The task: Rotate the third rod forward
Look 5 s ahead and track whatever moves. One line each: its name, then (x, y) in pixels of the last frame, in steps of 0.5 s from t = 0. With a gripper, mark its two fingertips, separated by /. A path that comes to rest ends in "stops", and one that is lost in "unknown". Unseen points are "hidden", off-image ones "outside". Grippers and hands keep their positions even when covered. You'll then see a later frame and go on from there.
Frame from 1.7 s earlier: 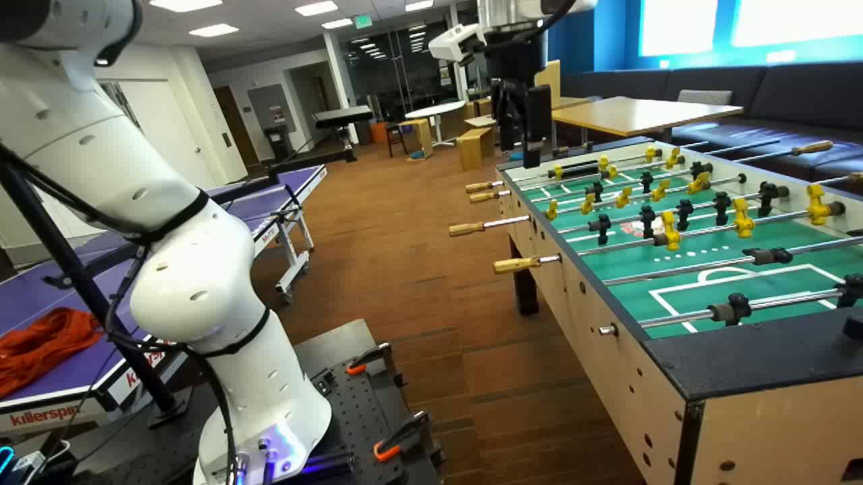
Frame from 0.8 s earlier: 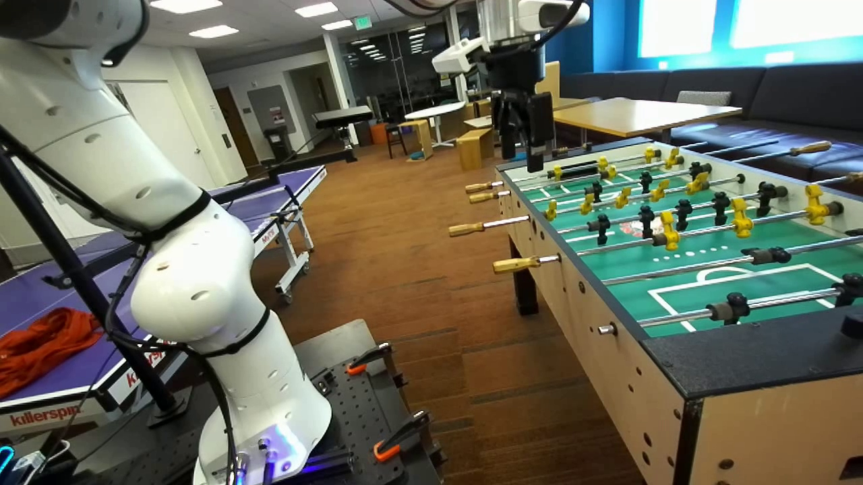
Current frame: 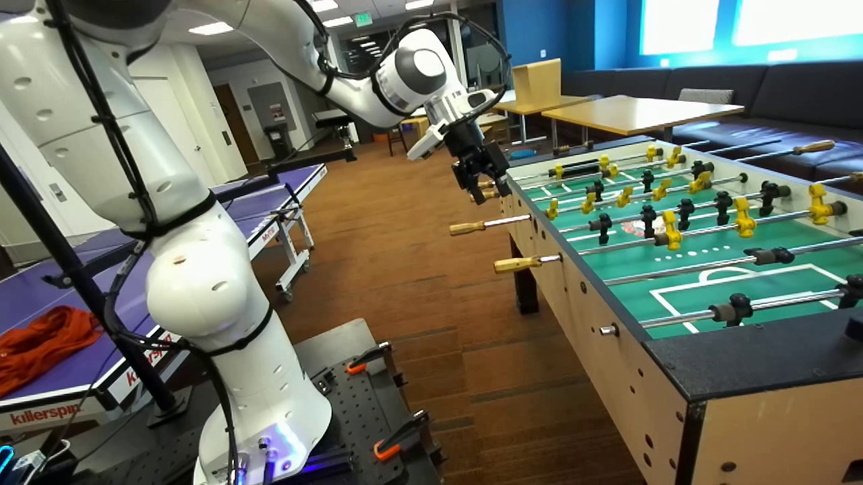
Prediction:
gripper: (507, 194)/(483, 202) (506, 195)/(482, 204) (481, 205)/(465, 223) (488, 232)/(476, 250) (493, 241)/(481, 261) (488, 240)/(479, 264) (483, 239)/(481, 266) (483, 248)/(483, 274) (482, 249)/(483, 274) (483, 256)/(488, 281) (491, 261)/(495, 286)

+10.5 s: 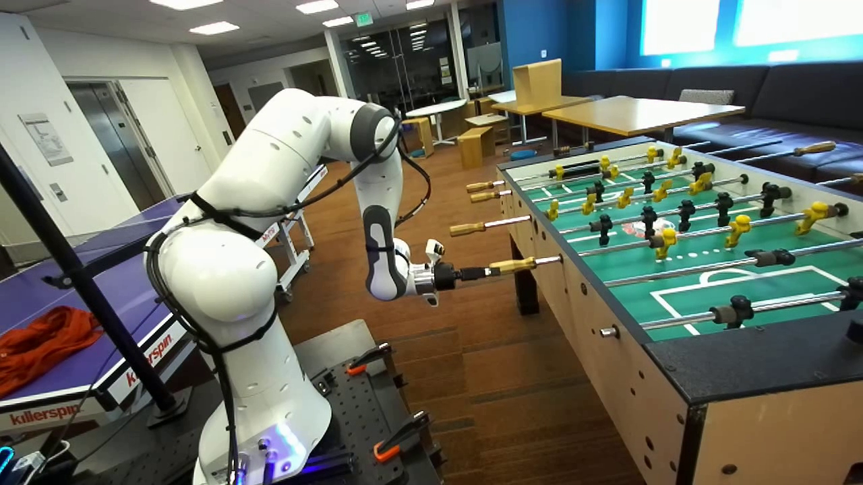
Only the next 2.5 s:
gripper: (499, 272)/(499, 271) (501, 274)/(500, 268) (502, 277)/(500, 263) (492, 279)/(488, 253) (469, 265)/(466, 241) (455, 237)/(449, 219)

